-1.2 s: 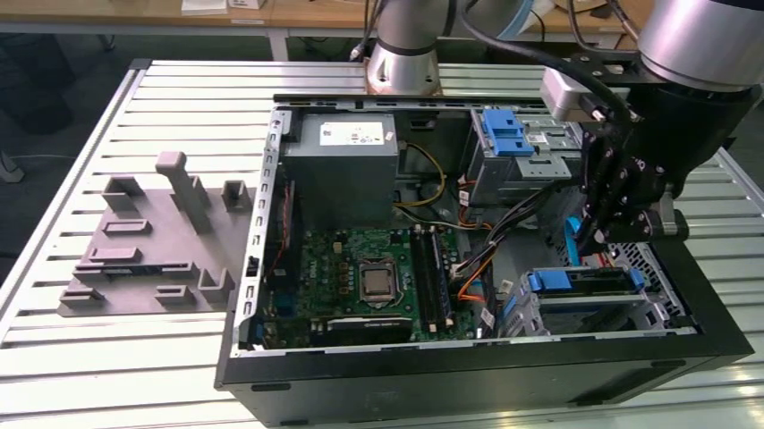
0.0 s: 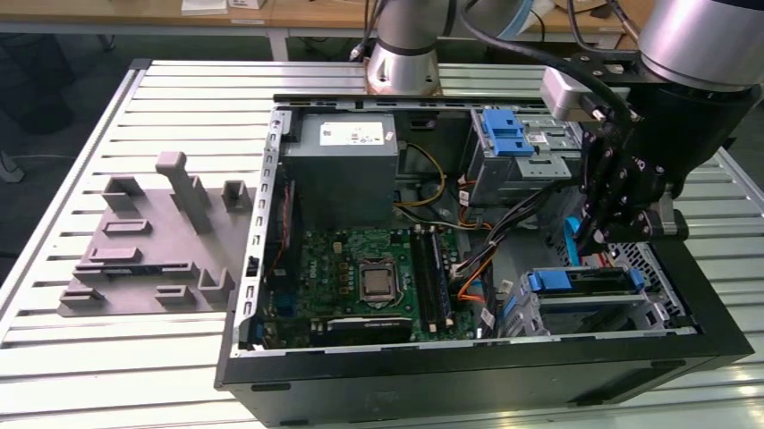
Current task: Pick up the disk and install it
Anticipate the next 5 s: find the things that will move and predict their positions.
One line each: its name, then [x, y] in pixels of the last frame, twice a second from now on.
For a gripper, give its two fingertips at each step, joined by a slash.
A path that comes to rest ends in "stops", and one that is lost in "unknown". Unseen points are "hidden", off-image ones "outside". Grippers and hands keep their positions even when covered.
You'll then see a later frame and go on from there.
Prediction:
black robot gripper: [581, 248]/[589, 251] [583, 253]/[590, 256] [585, 258]/[592, 262] [587, 263]/[594, 267] [589, 268]/[596, 272] [588, 269]/[595, 273] stops

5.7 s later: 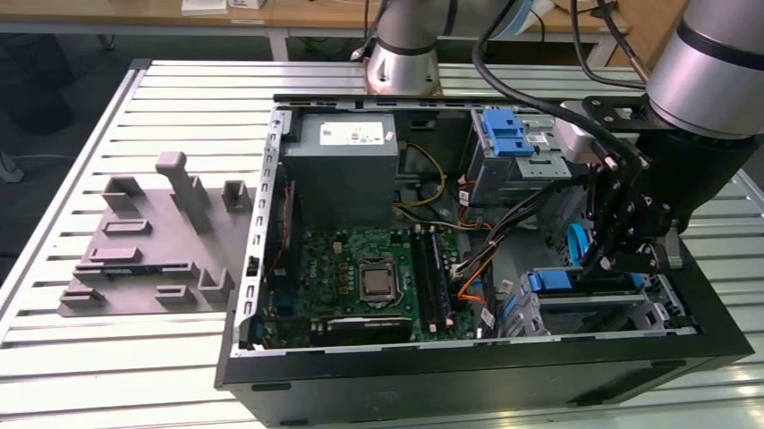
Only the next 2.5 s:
black robot gripper: [585, 275]/[592, 279] [585, 277]/[592, 281] [587, 275]/[594, 279] [590, 271]/[597, 274] [593, 264]/[600, 268] [597, 257]/[604, 261]

